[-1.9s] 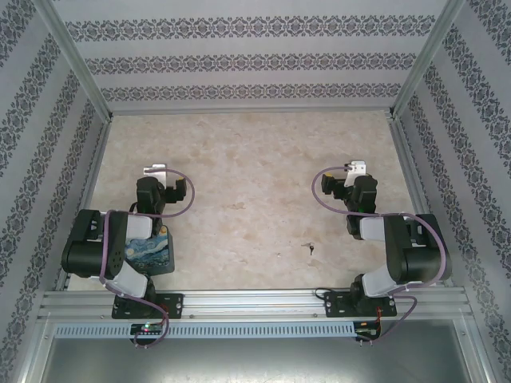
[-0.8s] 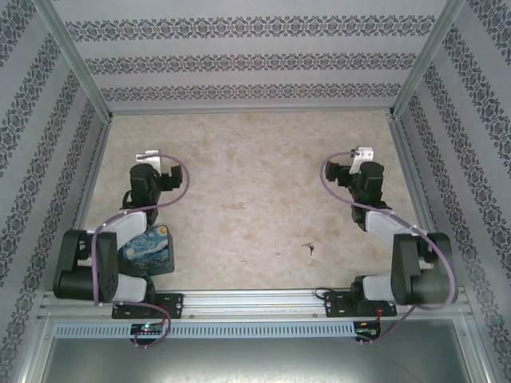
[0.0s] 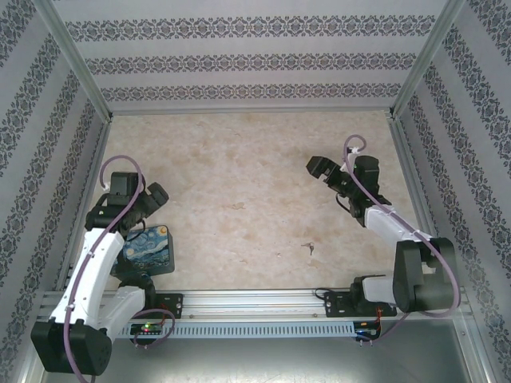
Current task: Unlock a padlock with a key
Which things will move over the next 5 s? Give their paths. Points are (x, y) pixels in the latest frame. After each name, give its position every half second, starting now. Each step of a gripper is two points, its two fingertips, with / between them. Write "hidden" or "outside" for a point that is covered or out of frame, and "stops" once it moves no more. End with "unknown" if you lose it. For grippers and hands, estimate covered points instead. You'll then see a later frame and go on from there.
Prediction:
Starry Night tin box: (144, 251) (146, 251) (182, 230) (224, 207) (240, 197) (240, 197) (243, 195) stops
small blue padlock: (145, 277) (147, 275) (182, 253) (223, 228) (239, 218) (239, 218) (242, 217) stops
robot's left gripper: (134, 213)/(159, 194) (149, 240)/(170, 220) (180, 217)/(202, 201) (244, 187)/(268, 175) (208, 177)/(231, 163) (203, 197)/(224, 183) (220, 198)/(240, 183) (218, 197)/(238, 182) (209, 187)/(230, 172) (208, 180)/(229, 165) (202, 185)/(224, 171)
robot's right gripper: (310, 161)/(325, 171) (289, 167)/(305, 176) (289, 170)/(306, 180) (287, 176)/(305, 186) (274, 186)/(293, 194) (263, 188)/(280, 199) (258, 177)/(272, 190) (268, 167)/(281, 183) (313, 144)/(325, 160) (316, 144)/(328, 158) (296, 189)/(310, 198)

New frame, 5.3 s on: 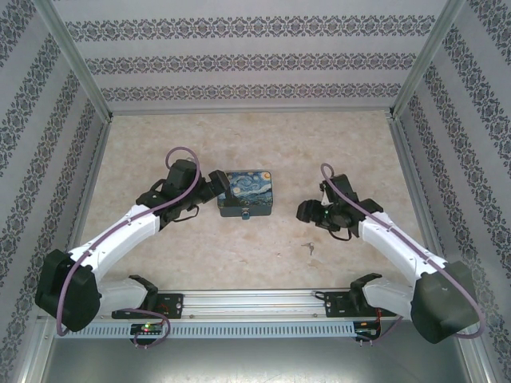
small keys on a ring: (309, 247) (309, 247) (309, 247) (309, 247) (309, 247) (308, 248) (307, 248) (305, 248) (299, 245) (293, 239) (287, 231)
robot's right gripper: (301, 214)/(317, 219) (300, 239)/(318, 238) (300, 243)/(317, 241) (302, 244)/(316, 242) (302, 246)/(316, 244) (302, 247)/(313, 244) (304, 246)/(309, 246) (305, 245)/(306, 245) (301, 243)/(301, 243) (294, 235)/(295, 235) (286, 224)/(287, 224)

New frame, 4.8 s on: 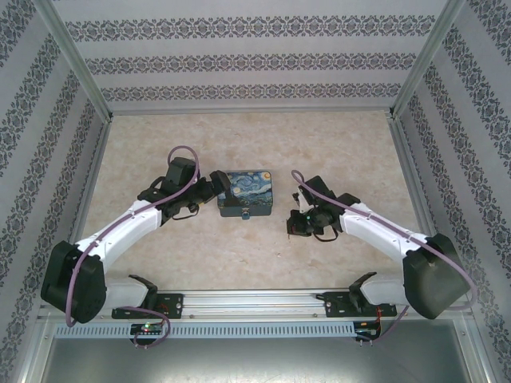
small keys on a ring: (289, 234) (283, 227) (278, 221) (276, 219) (275, 219) (276, 219) (276, 219) hidden (270, 180) stops
robot's left gripper: (207, 196)/(227, 182) (227, 193)/(243, 178) (255, 198)/(265, 190) (268, 202)/(275, 197) (272, 204)/(277, 200) (274, 203)/(276, 202) (275, 200)/(275, 200) (268, 179)/(268, 179) (270, 169)/(270, 169) stops
robot's right gripper: (290, 230)/(290, 230) (280, 220)/(281, 220) (277, 219)/(278, 219) (276, 218)/(277, 218) (276, 217)/(276, 217) (276, 216)/(277, 216) (281, 208)/(289, 209) (286, 186)/(294, 190) (272, 180)/(280, 184) (271, 178)/(278, 181) (271, 175)/(277, 178)

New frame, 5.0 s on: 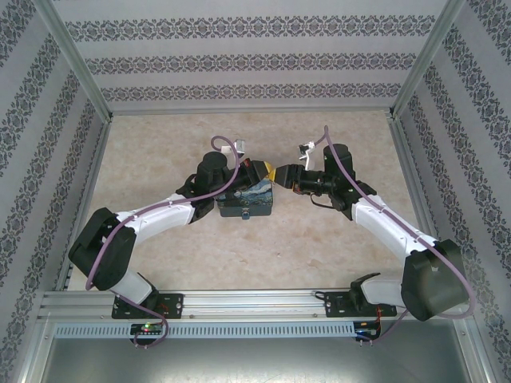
small keys on a ring: (269, 176) (269, 176) (269, 177) (270, 186) (269, 191) (274, 205) (282, 228) (282, 233) stops
robot's left gripper: (271, 166)/(271, 166) (270, 164)/(270, 164) (268, 164)/(269, 163) (246, 174)/(257, 162) (248, 185)/(256, 171) (250, 187)/(257, 173) (248, 189)/(255, 175) (248, 190)/(256, 176) (249, 192)/(256, 179) stops
robot's right gripper: (271, 175)/(277, 178) (269, 179)/(273, 181) (271, 181)/(271, 181) (275, 188)/(275, 188) (271, 190)/(271, 190) (274, 198)/(274, 198) (285, 234)/(285, 235) (285, 236)/(286, 236) (284, 227)/(285, 227) (286, 236)/(286, 236) (281, 225)/(292, 229)

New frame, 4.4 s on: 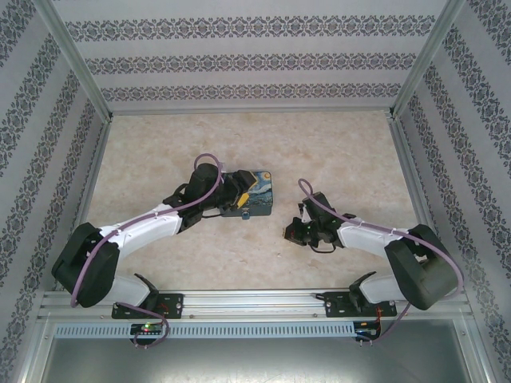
robot's right gripper: (286, 236)/(286, 236) (281, 227)/(292, 231) (278, 223)/(289, 226) (277, 226)/(288, 228) (276, 239)/(287, 240) (276, 236)/(287, 235) (276, 242)/(286, 240) (280, 242)/(286, 241) (275, 238)/(276, 238) stops

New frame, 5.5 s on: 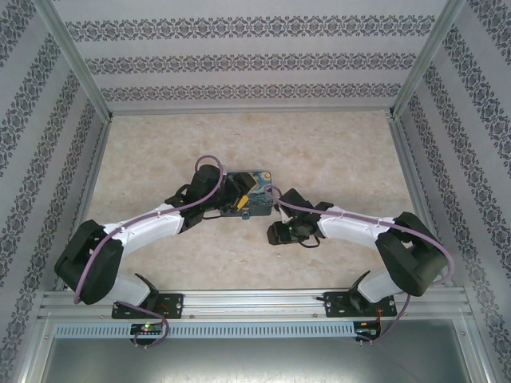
robot's right gripper: (272, 238)/(284, 237) (270, 244)/(282, 239) (273, 244)/(282, 240) (274, 242)/(274, 241) (278, 234)/(278, 234) (273, 218)/(274, 218) (272, 239)/(286, 235) (275, 245)/(287, 239) (275, 245)/(283, 241) (275, 240)/(276, 240) (277, 239)/(277, 238)

